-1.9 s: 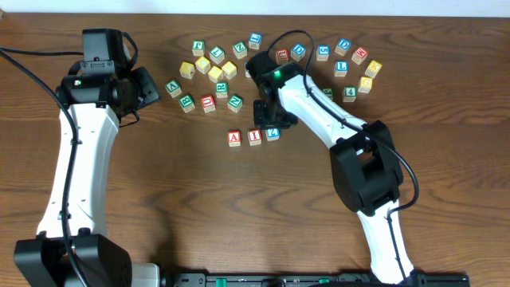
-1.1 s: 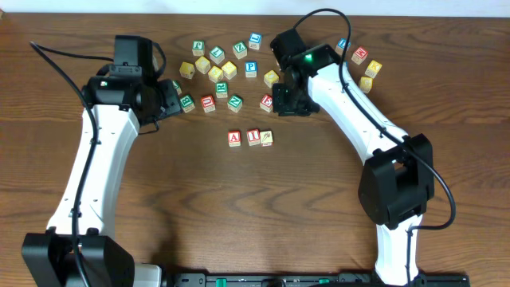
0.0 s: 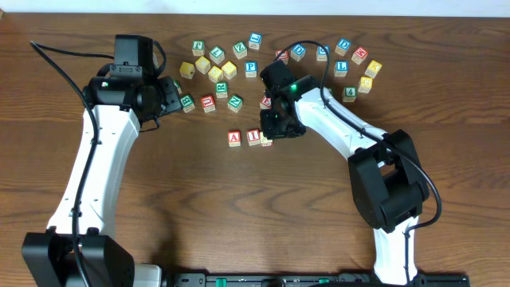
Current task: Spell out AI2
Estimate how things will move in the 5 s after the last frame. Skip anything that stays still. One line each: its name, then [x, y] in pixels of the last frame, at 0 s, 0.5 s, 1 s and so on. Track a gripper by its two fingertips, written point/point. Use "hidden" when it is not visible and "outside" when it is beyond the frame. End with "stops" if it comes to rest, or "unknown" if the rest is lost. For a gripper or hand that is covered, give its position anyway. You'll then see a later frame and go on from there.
robot's right gripper: [268, 135]/[278, 134] [285, 135]/[295, 135] [276, 129]/[287, 129] [266, 134]/[276, 133] [267, 138]/[276, 137] [269, 140]/[279, 140] [270, 141]/[279, 141] [276, 153]/[285, 152] [279, 143]/[285, 143] [269, 131]/[272, 131] [263, 136]/[270, 135]

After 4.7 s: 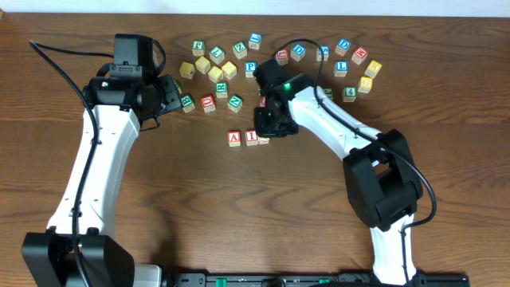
blue number 2 block: [264, 136] [262, 137] [262, 137] [262, 137] [262, 137] [263, 137] [262, 137] [261, 138] [261, 138] [265, 145] [269, 151]
robot's right gripper: [264, 133]/[268, 133] [266, 134]/[273, 133] [271, 123]/[278, 118] [264, 121]/[264, 121] [261, 132]/[261, 132] [263, 135]/[263, 135] [274, 136]/[274, 136] [271, 137]/[271, 137] [256, 118]/[256, 118] [258, 132]/[258, 132] [267, 143]/[267, 143]

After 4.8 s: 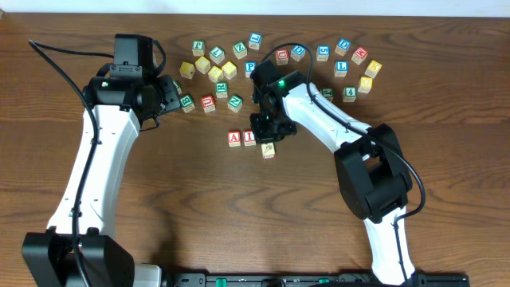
blue number 2 block: [268, 150] [271, 153] [274, 154] [285, 153] [293, 151] [292, 151] hidden hidden [292, 151] [290, 149] [287, 143]
robot's right gripper: [264, 142]/[264, 142] [264, 139]/[265, 139] [263, 155]/[263, 155] [281, 156]/[281, 156] [286, 143]/[286, 143] [302, 163]/[302, 163] [297, 160]/[297, 160] [303, 150]/[303, 150] [304, 155]/[304, 155] [297, 162]/[297, 162] [296, 154]/[296, 154]

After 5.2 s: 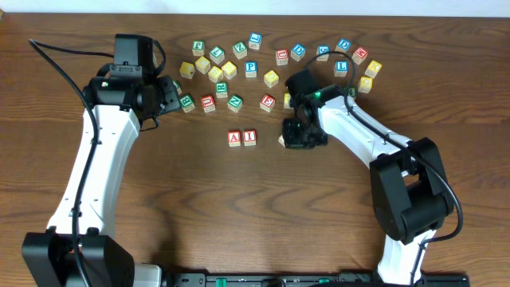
blue number 2 block: [285, 141] [281, 134] [280, 132] [280, 133] [279, 134] [277, 135] [277, 135] [278, 137] stops
robot's right gripper: [293, 144]/[294, 144] [288, 124]/[288, 124] [288, 128]/[288, 128] [285, 129]/[285, 129] [302, 142]/[302, 142] [291, 123]/[291, 123] [281, 123]/[281, 123] [277, 132]/[277, 132] [285, 138]/[285, 138] [298, 137]/[298, 137] [284, 124]/[285, 124]

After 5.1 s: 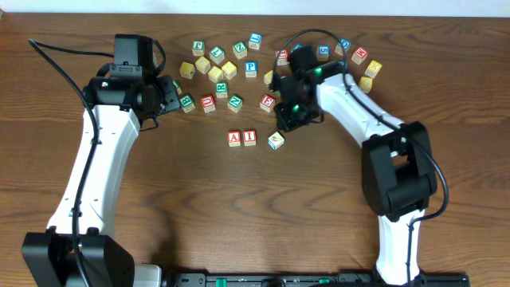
blue number 2 block: [276, 140] [276, 142] [276, 142] [279, 142] [281, 141] [293, 136] [308, 128] [308, 128] [293, 128] [291, 122] [291, 120]
robot's right gripper: [278, 127]/[280, 126] [275, 134]/[278, 132] [276, 134]/[280, 132] [283, 133]/[287, 131] [284, 133]/[287, 132] [300, 127]/[305, 126] [317, 127]/[322, 126] [317, 135]/[323, 134] [300, 139]/[307, 137] [301, 128]/[310, 127] [301, 117]/[310, 115]

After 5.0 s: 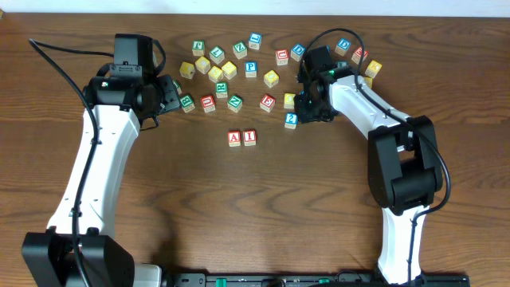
blue number 2 block: [291, 120] [288, 122] [284, 124] [279, 126] [277, 127] [273, 129] [269, 130] [266, 130] [258, 132] stops
robot's right gripper: [301, 117]/[310, 115] [294, 118]/[303, 116] [292, 124]/[302, 122] [287, 129]/[297, 127] [284, 131]/[294, 128] [282, 135]/[293, 131] [279, 137]/[290, 132] [272, 125]/[287, 122] [264, 126]/[279, 122] [265, 130]/[279, 127] [260, 108]/[267, 106]

